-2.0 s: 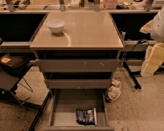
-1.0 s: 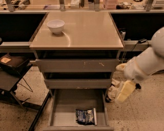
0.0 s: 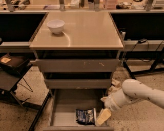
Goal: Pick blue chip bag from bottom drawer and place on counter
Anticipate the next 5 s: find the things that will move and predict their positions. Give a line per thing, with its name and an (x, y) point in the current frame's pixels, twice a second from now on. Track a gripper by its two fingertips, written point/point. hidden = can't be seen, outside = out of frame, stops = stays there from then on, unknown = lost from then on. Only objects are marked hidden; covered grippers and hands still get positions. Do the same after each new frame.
robot gripper with yellow fingers: (97, 124)/(101, 99) (93, 114)/(102, 93) (90, 100)/(104, 83) (90, 98)/(105, 82) (83, 101)/(97, 86) (76, 104)/(90, 90) (79, 105)/(93, 92) (84, 107)/(96, 96) (80, 115)/(93, 103) (72, 125)/(85, 111) (70, 128)/(83, 114)

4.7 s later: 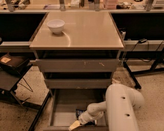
robot gripper with yellow fingers: (70, 129)/(82, 114) (70, 128)/(83, 114) (74, 121)/(86, 109) (73, 122)/(85, 112) (72, 123)/(84, 113) (71, 122)/(84, 113) (71, 123)/(83, 113) (71, 123)/(82, 114) (73, 122)/(80, 116) (75, 121)/(78, 118) (76, 121)/(78, 118)

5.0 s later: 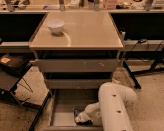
blue chip bag: (83, 117) (84, 117) (88, 108) (87, 107) (88, 103) (90, 97) (93, 92) (96, 87) (99, 77) (102, 68) (103, 59)
robot gripper with yellow fingers: (76, 121)/(78, 118) (77, 120)/(79, 118) (84, 109)/(86, 107) (85, 107)/(87, 105) (87, 103)/(89, 101) (89, 98)/(92, 97) (91, 94)/(94, 92) (94, 90)/(98, 89) (98, 80)/(101, 79) (101, 70)/(104, 69) (102, 62)/(105, 60)

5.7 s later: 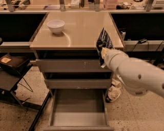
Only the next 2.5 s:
blue chip bag: (105, 47) (104, 25) (98, 19) (91, 21) (90, 23) (87, 24)
robot gripper with yellow fingers: (103, 50)/(107, 49) (102, 27)/(105, 26) (95, 22)/(98, 21) (89, 25)/(92, 24) (88, 25)/(91, 24) (86, 26)/(93, 23)

